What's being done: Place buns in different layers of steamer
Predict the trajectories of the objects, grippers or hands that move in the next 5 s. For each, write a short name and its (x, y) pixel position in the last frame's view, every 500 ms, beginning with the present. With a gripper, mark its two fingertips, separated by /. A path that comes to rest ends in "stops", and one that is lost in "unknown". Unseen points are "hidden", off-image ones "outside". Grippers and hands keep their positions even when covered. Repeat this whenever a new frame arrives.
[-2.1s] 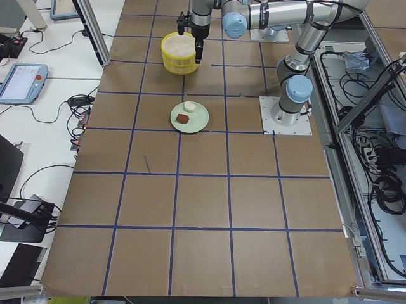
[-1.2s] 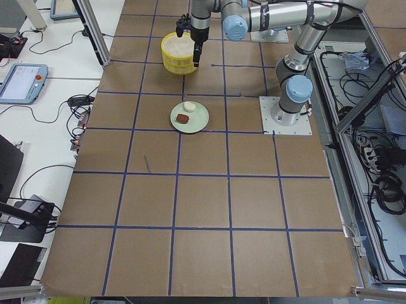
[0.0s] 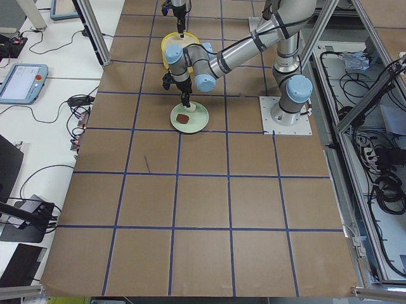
white bun: (190, 106) (190, 106) (189, 107) (188, 108) (187, 108) (186, 88) (185, 66) (183, 63) (182, 61) (182, 61) hidden
yellow steamer layer: (180, 49) (181, 48) (181, 36) (182, 24) (182, 21) (182, 20) (181, 20) (181, 20) (181, 20) (181, 21) (180, 24)
robot's left gripper: (189, 107)/(191, 94) (189, 111)/(191, 102) (186, 109)/(187, 101) (186, 110)/(187, 101) (187, 108)/(188, 105) (184, 95)/(184, 95) (184, 66)/(184, 65) (182, 55)/(182, 54) (180, 57)/(180, 52) (178, 59)/(178, 47) (172, 79)/(176, 67)
robot's right gripper: (182, 38)/(184, 30) (183, 36)/(184, 34) (184, 29)/(184, 29) (183, 12)/(183, 11) (182, 8)/(182, 7) (182, 8)/(182, 7) (182, 8)/(182, 7) (182, 8)/(182, 7) (182, 8)/(182, 7) (182, 9)/(182, 8) (183, 11)/(183, 10)

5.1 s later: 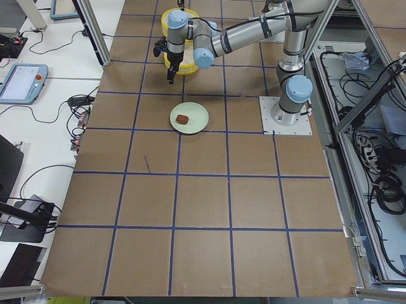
brown bun: (182, 118) (182, 118) (182, 118) (182, 118) (182, 118) (180, 116) (175, 104) (176, 78) (176, 53) stops
yellow steamer layer: (180, 24) (179, 36) (179, 45) (180, 46) (181, 47) stops
robot's left gripper: (172, 84)/(177, 73) (181, 109)/(186, 97) (183, 116)/(188, 104) (183, 118)/(187, 106) (183, 121)/(188, 110) (185, 122)/(186, 118) (179, 106)/(179, 105) (179, 71)/(179, 70) (180, 52)/(180, 51) (181, 46)/(181, 46) (182, 51)/(182, 41)
robot's right gripper: (183, 12)/(183, 11) (184, 24)/(184, 23) (184, 34)/(184, 34) (185, 36)/(185, 35) (186, 35)/(186, 34) (187, 35)/(187, 34) (186, 36)/(187, 35) (185, 36)/(186, 31) (182, 20)/(184, 10) (184, 11)/(186, 2) (185, 10)/(187, 1)

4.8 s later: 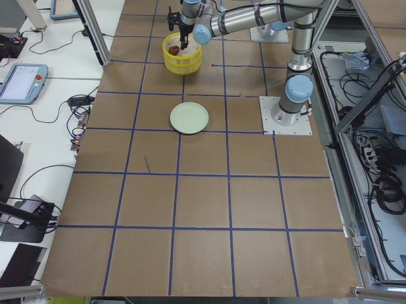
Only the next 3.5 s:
robot's left gripper: (182, 50)/(181, 42) (182, 54)/(183, 43) (180, 65)/(183, 55) (180, 71)/(184, 60) (184, 70)/(188, 58) (196, 60)/(199, 48) (201, 54)/(205, 41) (203, 53)/(206, 40)
robot's right gripper: (185, 10)/(187, 1) (187, 7)/outside (188, 5)/outside (188, 4)/outside (189, 1)/outside (189, 0)/outside outside outside

